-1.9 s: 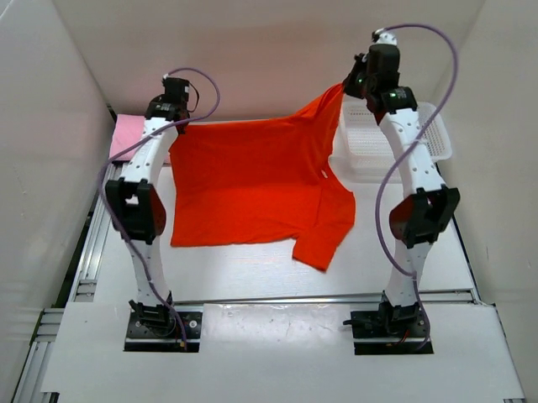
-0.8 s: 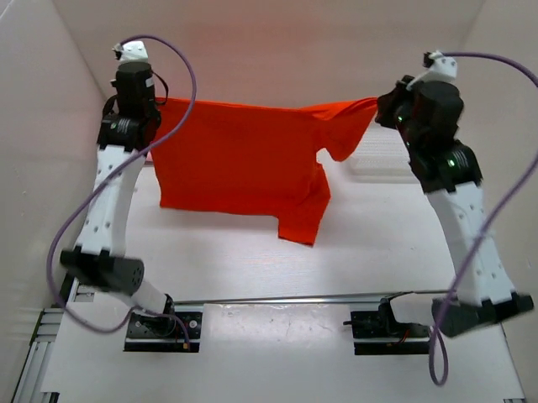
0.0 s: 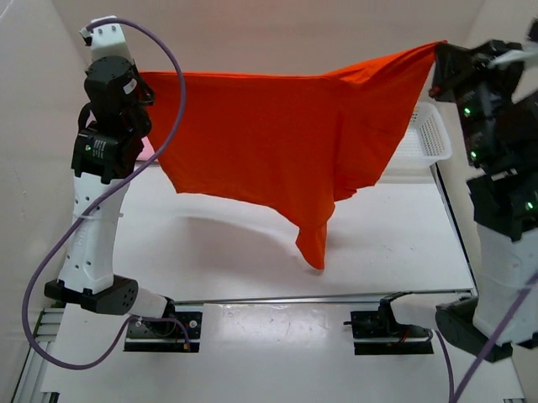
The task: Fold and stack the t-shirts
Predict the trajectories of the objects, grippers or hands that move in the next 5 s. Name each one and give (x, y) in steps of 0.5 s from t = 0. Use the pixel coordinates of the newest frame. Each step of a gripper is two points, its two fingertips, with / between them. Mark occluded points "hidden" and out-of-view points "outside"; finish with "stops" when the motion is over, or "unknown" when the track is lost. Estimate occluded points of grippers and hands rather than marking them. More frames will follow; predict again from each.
orange t-shirt: (282, 136) (259, 184) (259, 186) (259, 188) (258, 190) (256, 190) (256, 189) (256, 189) (255, 189) (255, 189) (253, 193)
robot's left gripper: (121, 76)/(121, 76) (150, 132)/(150, 132) (163, 137)/(163, 137) (163, 141)/(163, 141) (160, 123)/(162, 123) (145, 142)/(169, 143) (146, 192)/(157, 192) (154, 201)/(171, 199) (158, 197)/(162, 196) (158, 210)/(173, 206) (168, 209)/(168, 209)
robot's right gripper: (440, 41)/(440, 41) (327, 92)/(327, 92) (322, 114)/(322, 114) (338, 117)/(338, 117) (312, 103)/(313, 103) (306, 129)/(330, 135) (316, 234)/(329, 233) (312, 261)/(323, 260) (310, 263)/(316, 262) (314, 263)/(314, 263) (320, 258)/(320, 258)

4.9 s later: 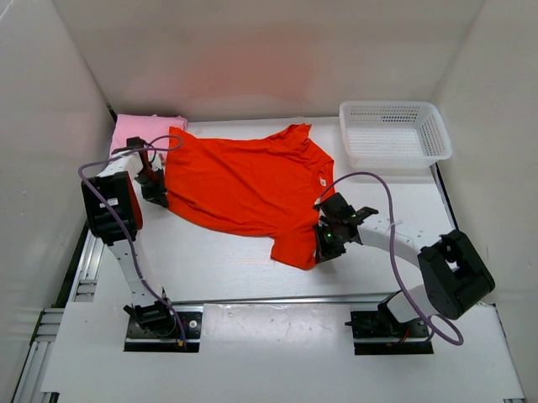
orange t-shirt: (255, 189) (250, 203) (246, 212) (245, 214) (244, 215) (245, 213) (261, 192) stops
robot's left gripper: (168, 206)/(168, 206) (153, 233)/(153, 233) (146, 255)/(146, 255) (137, 259)/(151, 257) (173, 155)/(197, 160) (218, 192)/(234, 199) (233, 162)/(251, 168) (194, 153)/(220, 159) (164, 234)/(190, 240) (169, 241)/(195, 243) (180, 252)/(192, 253)
robot's right gripper: (316, 260)/(316, 260) (330, 269)/(330, 269) (327, 291)/(328, 291) (331, 236)/(338, 238) (332, 223)/(332, 223) (311, 200)/(311, 200) (315, 170)/(315, 170) (310, 164)/(315, 165) (322, 224)/(332, 227) (313, 258)/(327, 262) (316, 260)/(317, 261)

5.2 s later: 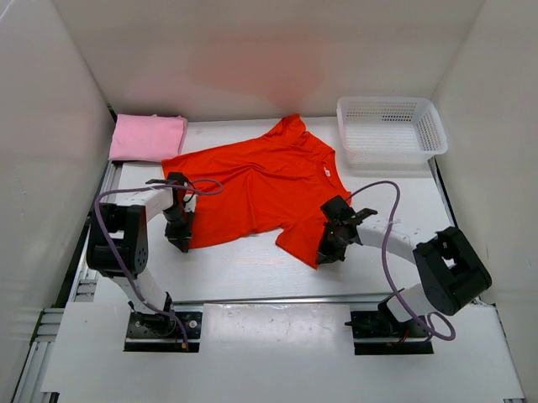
orange t-shirt: (262, 190) (262, 202) (254, 219) (256, 212) (256, 210) (256, 210) (256, 210) (256, 210) (256, 211) (256, 214) (253, 217)
robot's left gripper: (185, 250)/(187, 250) (165, 252)/(165, 252) (149, 273)/(149, 273) (155, 252)/(155, 252) (157, 242)/(157, 242) (159, 239)/(159, 239) (144, 220)/(158, 213) (147, 258)/(164, 248) (165, 250)/(167, 250) (152, 255)/(152, 255) (122, 236)/(137, 234)
robot's right gripper: (318, 261)/(318, 261) (331, 278)/(331, 278) (331, 277)/(331, 277) (335, 222)/(335, 222) (332, 212)/(332, 212) (331, 209)/(331, 209) (327, 191)/(341, 193) (335, 249)/(357, 255) (342, 254)/(344, 254) (345, 255)/(345, 255) (337, 268)/(346, 272)

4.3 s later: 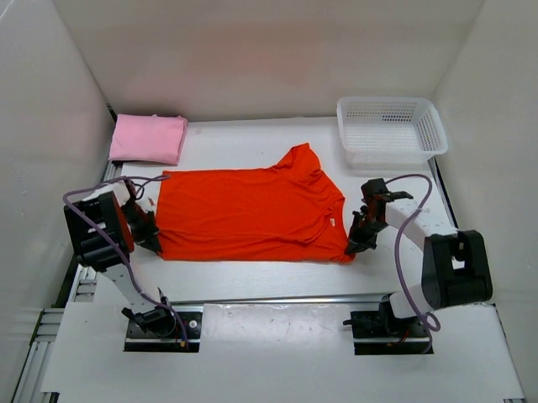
orange t-shirt: (256, 212) (254, 216) (252, 219) stops
robot's left gripper: (160, 252)/(160, 252) (131, 266)/(145, 263) (229, 202)/(245, 214) (301, 257)/(309, 271) (298, 250)/(304, 261) (297, 254)/(297, 254) (286, 232)/(286, 232) (265, 223)/(276, 231) (233, 175)/(257, 187) (127, 201)/(160, 199) (112, 230)/(145, 224)
robot's right gripper: (346, 253)/(346, 253) (339, 271)/(343, 273) (337, 262)/(352, 269) (340, 257)/(353, 266) (340, 263)/(353, 272) (341, 262)/(351, 269) (345, 254)/(355, 261) (342, 243)/(354, 250) (340, 207)/(358, 216) (345, 185)/(361, 195) (314, 182)/(331, 189)

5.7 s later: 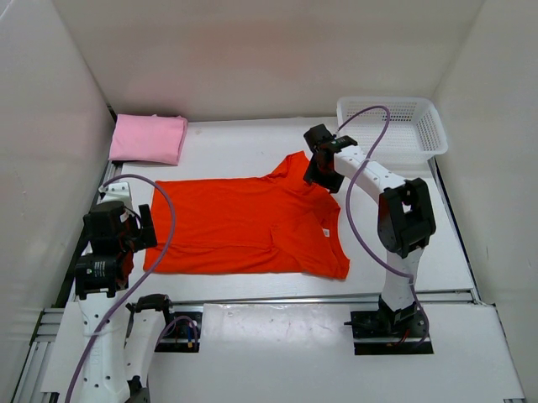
orange t-shirt: (250, 222) (250, 222) (250, 222) (250, 222) (250, 222) (250, 222) (251, 227) (254, 233) (256, 238) stops
robot's left gripper: (111, 237)/(144, 231) (109, 238)/(142, 231) (110, 240)/(143, 234) (142, 257)/(171, 254) (131, 272)/(158, 263) (157, 268)/(159, 267) (147, 277)/(149, 276) (121, 248)/(145, 238) (119, 197)/(141, 188) (133, 197)/(154, 189) (147, 198)/(170, 192)
robot's right gripper: (313, 184)/(330, 191) (313, 186)/(330, 193) (311, 188)/(329, 194) (323, 233)/(345, 239) (331, 270)/(354, 279) (335, 271)/(335, 271) (345, 284)/(347, 285) (319, 216)/(342, 225) (292, 171)/(312, 175) (298, 157)/(317, 163) (300, 165)/(316, 171)

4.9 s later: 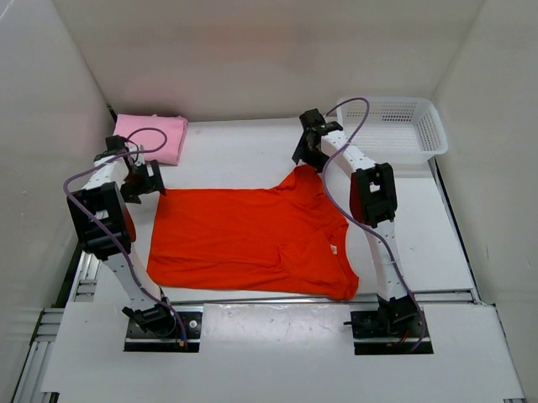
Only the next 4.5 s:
orange t-shirt: (256, 238) (255, 239) (255, 240) (255, 243) (254, 255) (254, 255) (254, 255) (253, 253) (251, 251) (250, 248)
robot's left gripper: (143, 201)/(165, 194) (150, 199)/(170, 195) (165, 196)/(165, 196) (155, 198)/(155, 198) (160, 239)/(161, 239) (148, 234)/(167, 229) (146, 231)/(163, 224) (157, 240)/(163, 237) (161, 240)/(161, 240) (143, 197)/(143, 197)
robot's right gripper: (300, 164)/(317, 171) (307, 171)/(307, 171) (307, 176)/(307, 176) (317, 196)/(317, 196) (322, 235)/(322, 235) (318, 236)/(318, 236) (317, 233)/(317, 233) (317, 233)/(317, 233) (318, 233)/(318, 233) (314, 201)/(314, 201)

